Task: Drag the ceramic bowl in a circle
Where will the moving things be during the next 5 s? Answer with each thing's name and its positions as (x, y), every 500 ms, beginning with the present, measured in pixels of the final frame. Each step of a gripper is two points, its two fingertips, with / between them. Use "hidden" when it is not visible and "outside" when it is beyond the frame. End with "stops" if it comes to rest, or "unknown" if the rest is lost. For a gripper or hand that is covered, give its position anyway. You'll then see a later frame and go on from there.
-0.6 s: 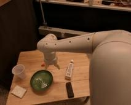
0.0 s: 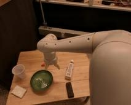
robot's right gripper: (46, 69)/(59, 67) (46, 69)/(59, 67) (46, 69)/(59, 67) (46, 69)/(59, 68) (46, 70)/(59, 69) (46, 71)/(58, 71) (46, 73)/(58, 72) (46, 74)/(58, 73) (46, 76)/(57, 75) (46, 77)/(57, 76) (46, 78)/(57, 77)

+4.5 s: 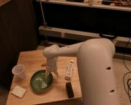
green ceramic bowl: (42, 81) (42, 80) (42, 80) (42, 80) (42, 79) (42, 79) (42, 79) (42, 79) stops
robot's right gripper: (46, 77)/(57, 76) (46, 78)/(57, 77) (50, 79)/(54, 79) (49, 79)/(53, 78) (48, 79)/(52, 79) (50, 77)/(54, 77) (48, 77)/(52, 76) (49, 74)/(53, 74) (51, 75)/(54, 74) stops

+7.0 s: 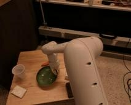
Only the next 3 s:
green ceramic bowl: (47, 76) (45, 78) (44, 80) (43, 82) (41, 84) (40, 86) (39, 87)
robot's right gripper: (55, 74)/(59, 73) (60, 74)/(63, 73) (61, 79)/(65, 78) (62, 84)/(66, 83) (53, 86)/(58, 85) (51, 86)/(55, 85) (48, 85)/(52, 83)

